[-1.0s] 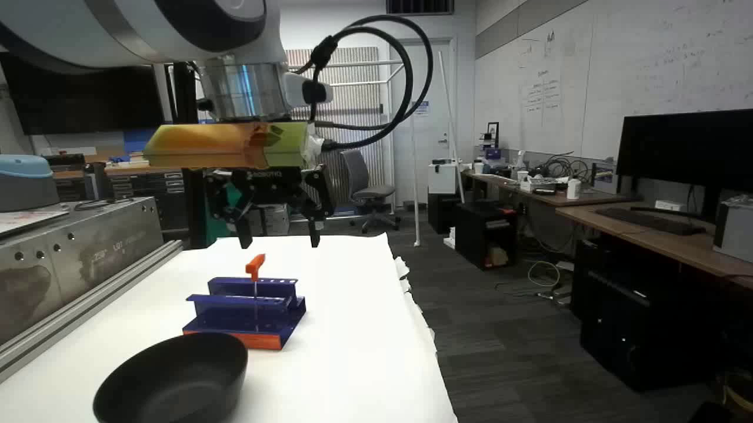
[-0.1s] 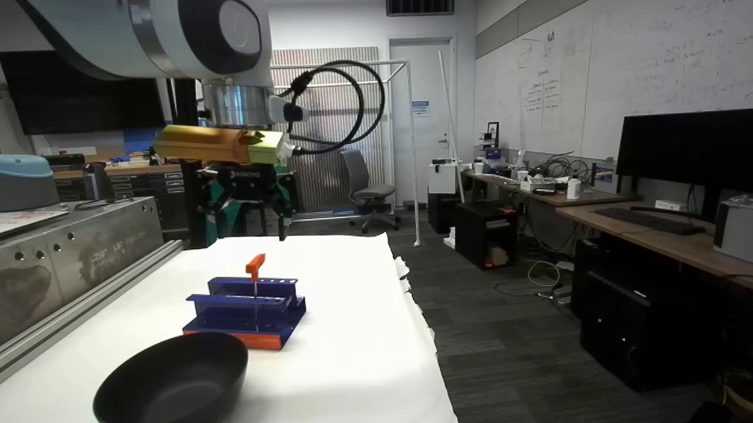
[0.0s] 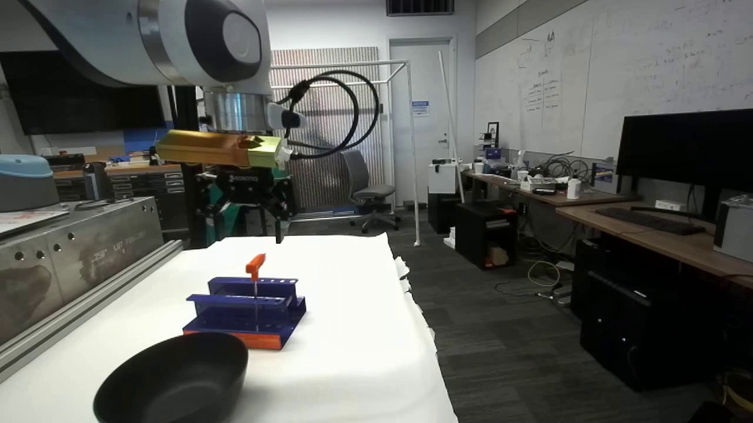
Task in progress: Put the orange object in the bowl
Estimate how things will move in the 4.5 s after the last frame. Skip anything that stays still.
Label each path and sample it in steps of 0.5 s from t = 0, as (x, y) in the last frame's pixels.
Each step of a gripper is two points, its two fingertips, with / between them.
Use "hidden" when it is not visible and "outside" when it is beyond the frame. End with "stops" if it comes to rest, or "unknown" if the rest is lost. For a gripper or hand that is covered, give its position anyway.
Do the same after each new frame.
orange T-handle hex key: (255, 286) (255, 286) (254, 281) (247, 251) (240, 220) (233, 256) (228, 303) (216, 322) (221, 349) (227, 354)
gripper: (278, 243)/(224, 241) (281, 265)/(233, 264) (276, 274)/(253, 274) (268, 263)/(258, 263) (251, 204)/(240, 203) (255, 236)/(244, 235) (243, 294)/(234, 290) (240, 308)/(232, 303) (244, 336)/(235, 332) (263, 345)/(236, 337)

